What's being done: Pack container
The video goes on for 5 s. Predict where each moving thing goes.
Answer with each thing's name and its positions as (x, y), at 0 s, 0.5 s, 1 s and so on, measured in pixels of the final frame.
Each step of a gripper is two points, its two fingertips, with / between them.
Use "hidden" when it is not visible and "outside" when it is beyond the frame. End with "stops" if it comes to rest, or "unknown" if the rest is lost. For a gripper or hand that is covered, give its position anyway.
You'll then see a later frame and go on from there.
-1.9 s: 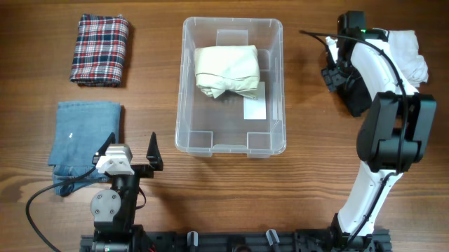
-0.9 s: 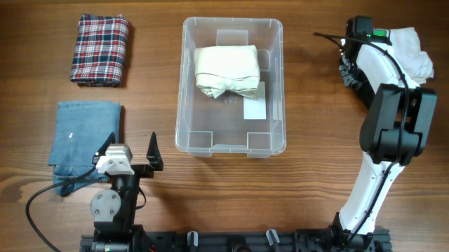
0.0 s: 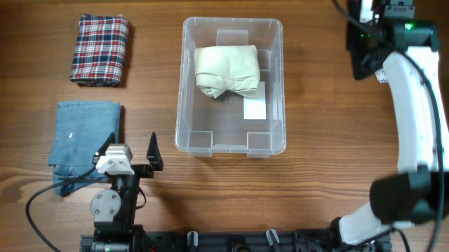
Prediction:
black rolled garment: (369, 42) (275, 60) (232, 78) (231, 90) (227, 99) (227, 104) (228, 108) (229, 110) stops
robot's right gripper: (352, 29)/(362, 28) (250, 58)/(258, 53) (228, 92)/(232, 86) (230, 99)/(236, 83) (225, 99)/(235, 77) (216, 88)/(228, 71) (241, 93)/(241, 93) (245, 103)/(246, 102) (248, 99)/(248, 99) (260, 49)/(281, 45) (401, 6)/(401, 6)

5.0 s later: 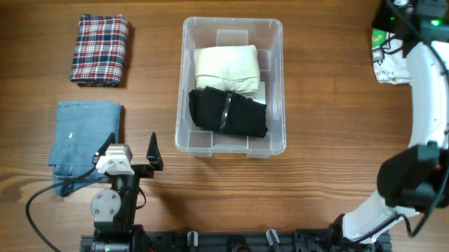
white shirt with green print: (401, 57) (401, 57) (401, 57) (401, 58) (397, 65) (392, 76) stops
robot's right gripper: (397, 7)/(397, 7) (423, 36)/(423, 36) (424, 45)/(425, 45) (404, 60)/(404, 60) (394, 76)/(394, 76) (404, 68)/(404, 68) (358, 48)/(390, 47) (354, 64)/(392, 61) (352, 75)/(389, 69) (353, 80)/(389, 74) (361, 79)/(398, 73)

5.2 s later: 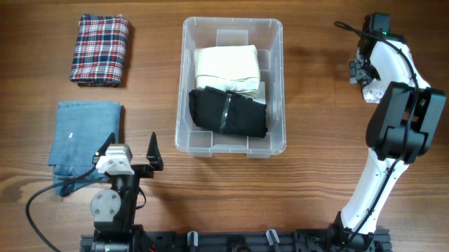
white shirt with green print: (395, 76) (395, 76) (396, 77) (397, 77) (394, 61) (354, 38) (292, 37) (266, 45) (260, 52) (249, 57) (237, 63)
robot's right gripper: (362, 79)/(398, 74) (363, 76)/(397, 72) (368, 75)/(383, 74) (374, 75)/(379, 75) (377, 56)/(380, 56) (359, 26)/(362, 26) (274, 35)/(277, 35) (255, 47)/(258, 48) (252, 52)/(254, 52) (233, 50)/(237, 50) (221, 52)/(236, 53)

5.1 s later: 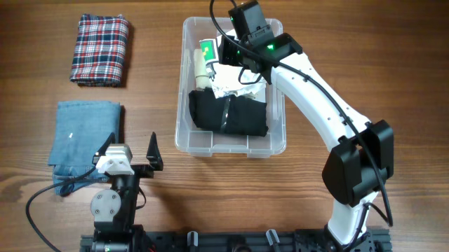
robot's right gripper: (220, 52)/(235, 54) (226, 48)/(235, 49) (229, 40)/(230, 40) (218, 50)/(218, 50) (213, 50)/(214, 50) (216, 54)/(216, 54) (233, 49)/(233, 49) (245, 64)/(245, 64) (233, 42)/(233, 42) (225, 45)/(225, 45) (225, 46)/(225, 46)

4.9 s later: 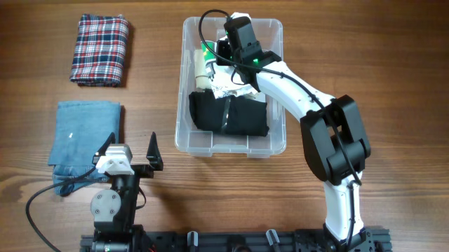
robot's right gripper: (224, 48)/(224, 48) (238, 44)/(238, 44) (239, 55)/(239, 55) (257, 21)/(260, 21) (340, 46)/(348, 48) (392, 74)/(401, 80) (373, 74)/(407, 98) stops

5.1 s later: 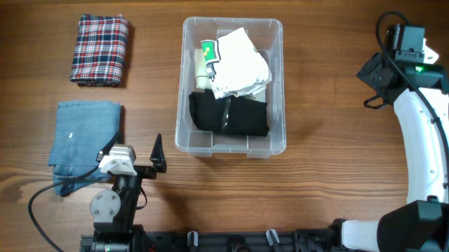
robot's left gripper: (121, 131)/(158, 134) (117, 127)/(157, 132) (98, 103)/(142, 106) (88, 111)/(130, 105) (66, 103)/(103, 89) (61, 85)/(92, 65) (70, 23)/(109, 22) (73, 37)/(109, 35) (84, 49)/(117, 47) (94, 70)/(125, 68) (92, 71)/(124, 69)

